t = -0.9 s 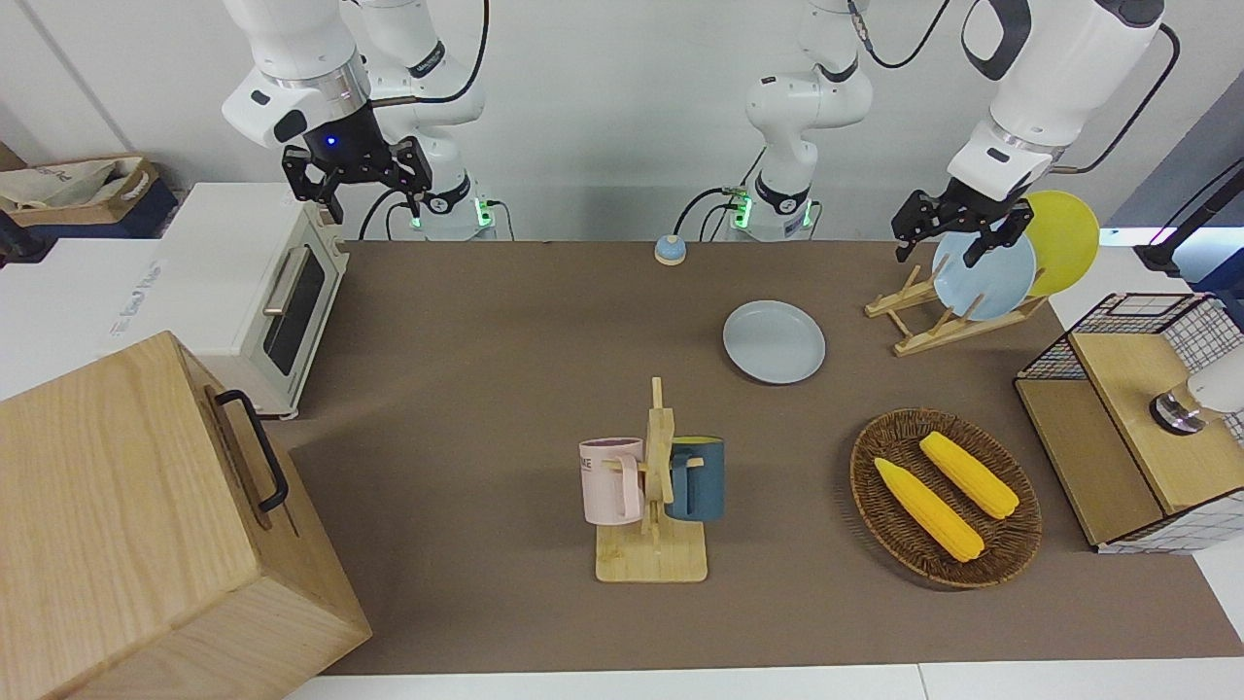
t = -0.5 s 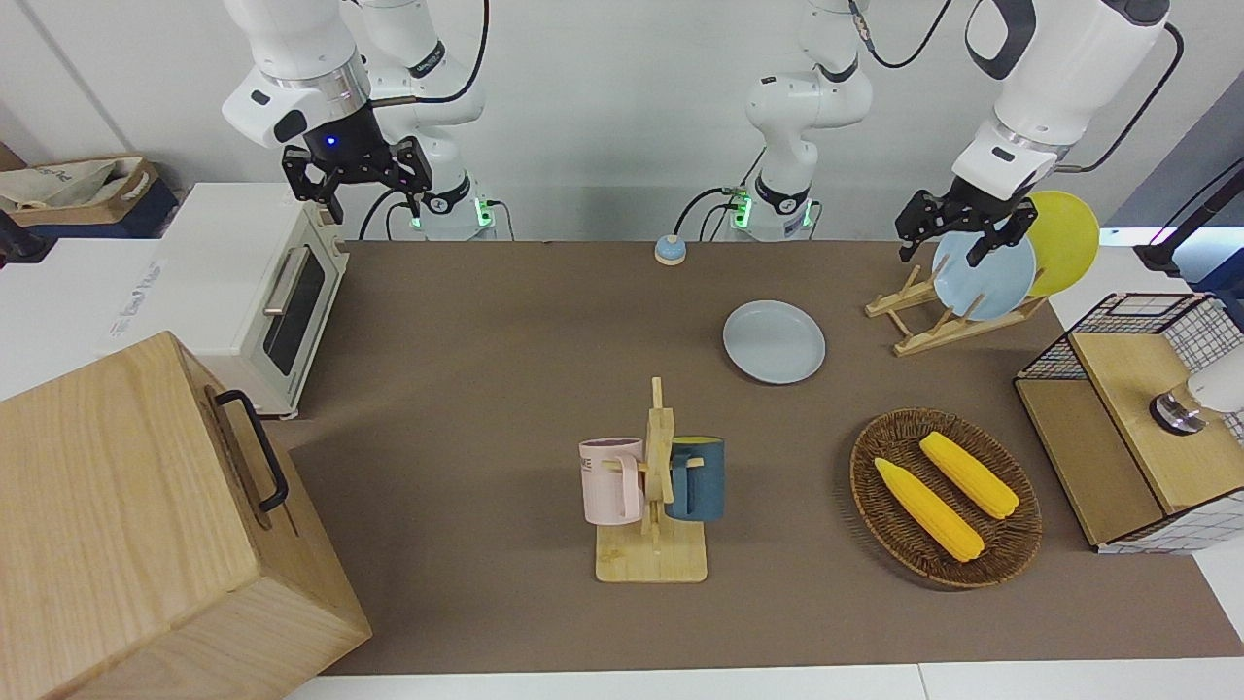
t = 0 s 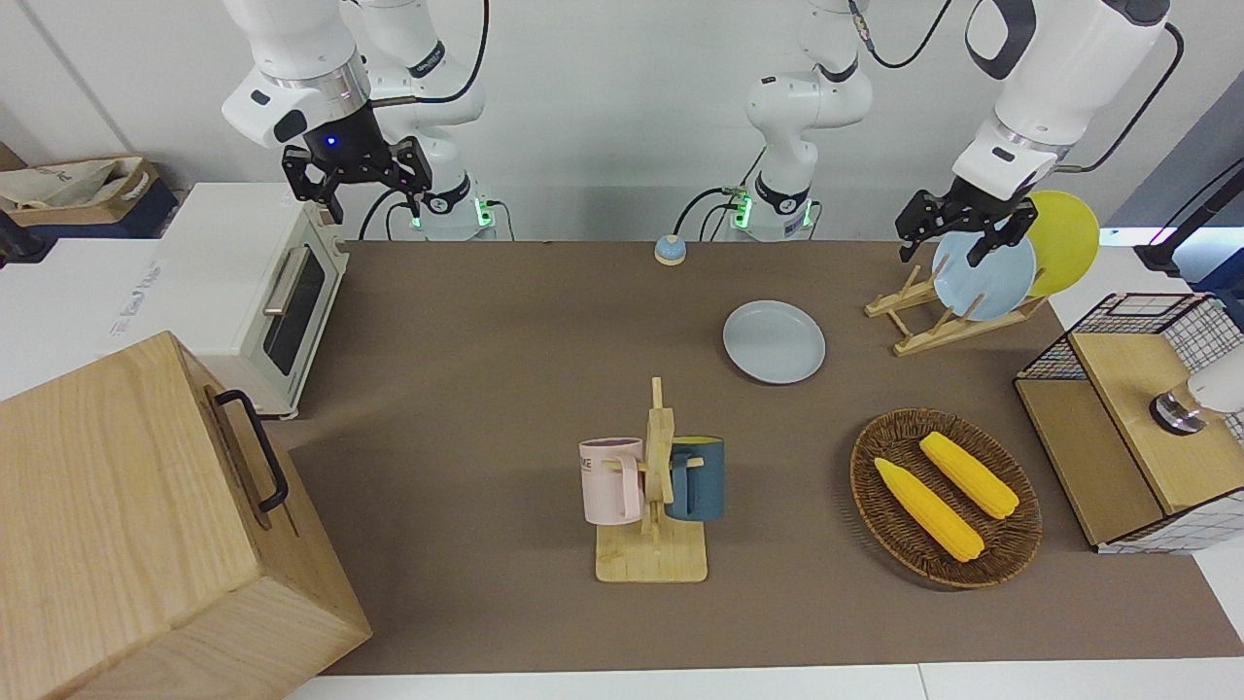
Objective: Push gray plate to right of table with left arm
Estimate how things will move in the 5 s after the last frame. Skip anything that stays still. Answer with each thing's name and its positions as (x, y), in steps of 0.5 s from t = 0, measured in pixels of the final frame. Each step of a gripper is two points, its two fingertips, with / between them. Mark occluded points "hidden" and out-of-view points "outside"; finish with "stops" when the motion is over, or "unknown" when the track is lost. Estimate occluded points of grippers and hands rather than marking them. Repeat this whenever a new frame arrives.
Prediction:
gray plate: (774, 342) (774, 342) (774, 342) (774, 342) (774, 342) (774, 342) (774, 342) (776, 341) (750, 341) (690, 342) (618, 341)
right gripper: (904, 261)/(972, 266) (889, 270)/(954, 276) (855, 293)/(914, 299) (836, 307)/(891, 313) (817, 320)/(869, 323) (805, 330)/(853, 332) (803, 337)/(846, 339) (813, 338)/(830, 340) (792, 341)/(797, 343) (733, 341)/(739, 343) (662, 339)/(668, 340)

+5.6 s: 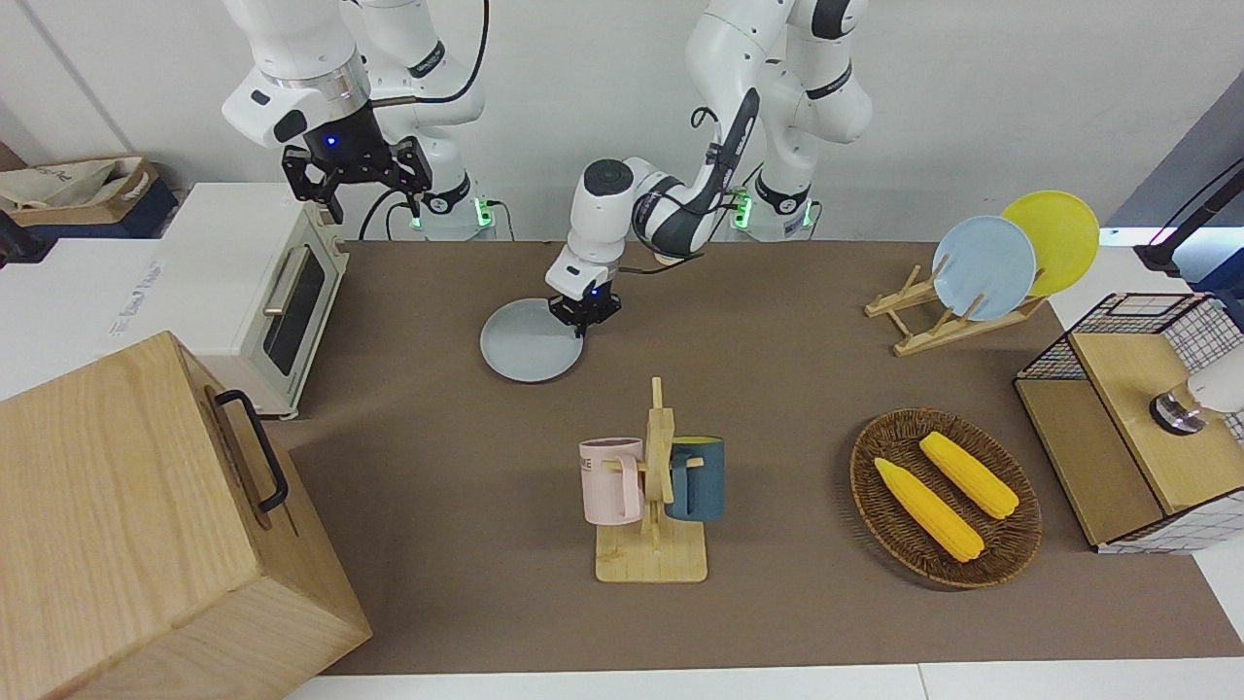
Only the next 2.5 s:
gray plate: (533, 340) (520, 339) (508, 337) stops
right gripper: (577, 336)/(583, 336) (573, 333)/(597, 331) (569, 329)/(611, 326) (605, 317)/(660, 314) (723, 288)/(782, 289) (820, 256)/(884, 262)

